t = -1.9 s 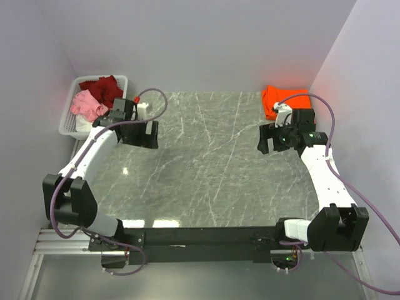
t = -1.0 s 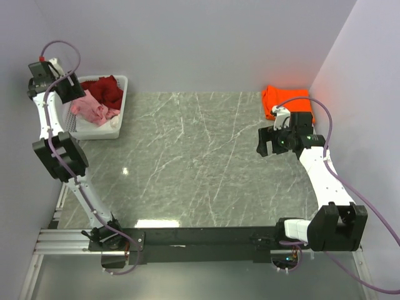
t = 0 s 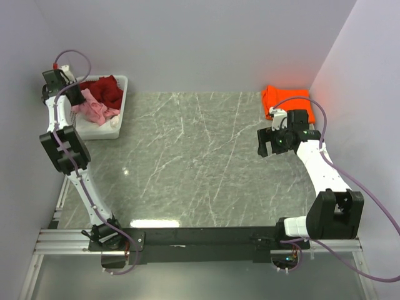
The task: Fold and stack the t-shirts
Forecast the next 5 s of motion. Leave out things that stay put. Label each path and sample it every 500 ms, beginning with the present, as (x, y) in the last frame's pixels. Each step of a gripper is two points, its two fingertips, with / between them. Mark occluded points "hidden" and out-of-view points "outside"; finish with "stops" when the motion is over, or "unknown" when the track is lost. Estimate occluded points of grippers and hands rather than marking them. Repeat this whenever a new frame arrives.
pink t-shirt: (93, 107) (79, 87) (80, 58) (195, 121) (208, 167) (200, 167) (185, 158) (184, 157) (184, 157) (185, 157) (187, 156)
robot's left gripper: (85, 100)/(85, 100) (59, 60)/(59, 60) (71, 16)/(71, 16) (161, 76)/(169, 80) (155, 140)/(166, 149) (158, 169)/(167, 174) (140, 133)/(151, 136) (178, 155)/(184, 169) (181, 191)/(182, 210) (187, 203)/(184, 218) (180, 210)/(180, 210)
robot's right gripper: (258, 152)/(276, 148) (258, 152)/(276, 147) (259, 148)/(277, 142) (266, 145)/(284, 139) (266, 160)/(282, 153) (265, 153)/(273, 150) (262, 155)/(270, 153) (253, 156)/(261, 152) (242, 164)/(252, 157) (245, 163)/(252, 158) (250, 163)/(250, 163)

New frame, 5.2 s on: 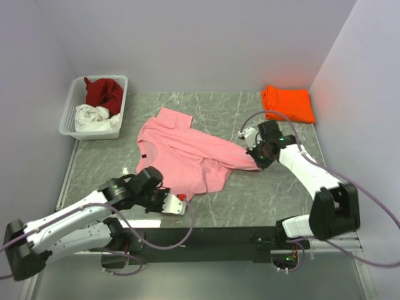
pink t-shirt: (188, 156) (192, 153) (193, 150) (185, 144) (185, 144) (185, 144) (185, 144) (185, 144) (192, 145) (196, 146) (196, 145)
robot's left gripper: (168, 206)/(168, 206) (149, 195)/(149, 195) (154, 144)/(154, 144) (154, 123)/(154, 123) (154, 124)/(154, 124) (153, 123)/(153, 123) (153, 123)/(153, 123) (153, 122)/(153, 122) (149, 125)/(149, 125) (151, 119)/(151, 119) (152, 118)/(152, 118)
robot's right gripper: (259, 166)/(259, 166) (263, 128)/(263, 128) (258, 131)/(265, 128) (235, 156)/(240, 151) (235, 161)/(239, 154) (235, 164)/(238, 157) (237, 165)/(239, 157) (240, 160)/(240, 160) (248, 165)/(248, 165) (249, 138)/(257, 130) (222, 138)/(226, 133)

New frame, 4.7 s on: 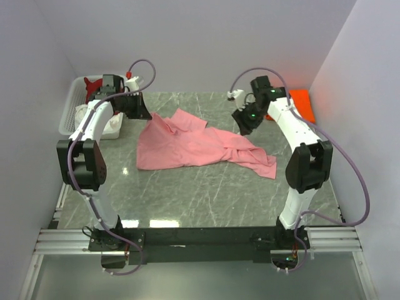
pink t-shirt: (196, 145) (196, 145) (196, 145) (196, 145) (196, 145) (196, 145) (197, 141) (204, 119) (205, 124) (213, 163) (210, 179)
robot's left gripper: (152, 118)/(152, 118) (152, 118)/(152, 118) (150, 119)/(150, 119) (150, 119)/(150, 119) (151, 118)/(151, 118) (151, 120)/(151, 120) (150, 114)/(150, 114) (123, 77)/(123, 77) (89, 101)/(89, 101) (75, 89)/(75, 89) (137, 119)/(137, 119)
robot's right gripper: (241, 135)/(246, 129) (222, 146)/(227, 140) (238, 144)/(239, 144) (256, 126)/(262, 125) (253, 128)/(259, 126) (256, 138)/(261, 135) (258, 137)/(258, 137) (289, 85)/(289, 85) (333, 104)/(333, 104) (349, 91)/(349, 91) (284, 126)/(284, 126)

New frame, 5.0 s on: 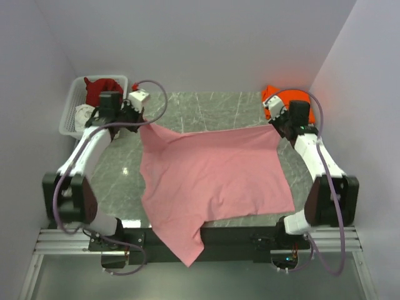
pink t-shirt: (209, 181) (209, 168) (209, 170) (211, 176) (212, 179) (212, 180) (212, 180) (212, 180) (210, 178) (201, 171) (199, 170)
robot's left gripper: (143, 122)/(143, 122) (150, 110)/(150, 110) (148, 121)/(148, 121) (156, 158)/(156, 158) (156, 159)/(156, 159) (159, 165)/(159, 165) (158, 169)/(161, 171) (155, 152)/(159, 153) (148, 147)/(151, 147) (147, 131)/(154, 135) (156, 148)/(163, 156)
robot's right gripper: (280, 126)/(280, 126) (274, 118)/(274, 118) (272, 121)/(272, 121) (276, 130)/(276, 130) (277, 132)/(277, 132) (277, 136)/(277, 136) (278, 139)/(279, 138) (275, 130)/(278, 126) (264, 145)/(267, 141) (261, 141)/(266, 136) (267, 151)/(272, 145)

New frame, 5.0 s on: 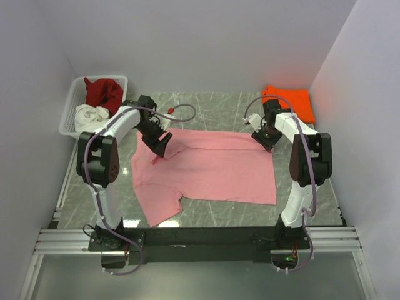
robot's left gripper: (156, 149)/(163, 157) (155, 153)/(155, 153) (153, 152)/(159, 159) (155, 151)/(155, 151) (152, 155)/(153, 156) (153, 146)/(156, 149) (170, 154)/(172, 164) (171, 153)/(170, 162) (164, 152)/(164, 152) (152, 139)/(155, 143) (156, 140)/(158, 150)
robot's right gripper: (267, 151)/(272, 145) (270, 148)/(270, 148) (270, 147)/(270, 147) (270, 148)/(270, 148) (269, 152)/(271, 150) (243, 139)/(246, 136) (243, 147)/(245, 146) (246, 150)/(248, 149) (249, 151)/(251, 150) stops

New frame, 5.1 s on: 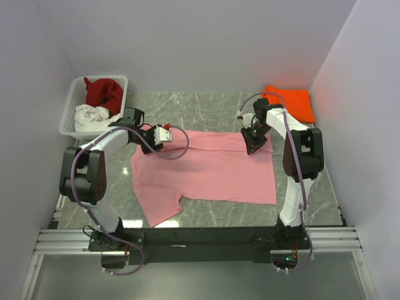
robot's left gripper: (160, 140)/(160, 151) (165, 135)/(164, 145) (171, 121)/(170, 130) (160, 128)/(160, 137) (170, 138)/(168, 147) (170, 136)/(169, 146) (171, 139)/(170, 145) (176, 146)/(176, 146) (186, 155)/(186, 159) (152, 133)/(155, 136) (156, 143)/(159, 145)
robot's right gripper: (248, 154)/(251, 153) (249, 157)/(251, 156) (249, 158)/(251, 157) (250, 158)/(253, 157) (251, 160)/(253, 159) (250, 161)/(253, 161) (251, 162)/(253, 162) (252, 162)/(254, 161) (253, 162)/(255, 161) (252, 157)/(254, 157) (252, 157)/(254, 157)

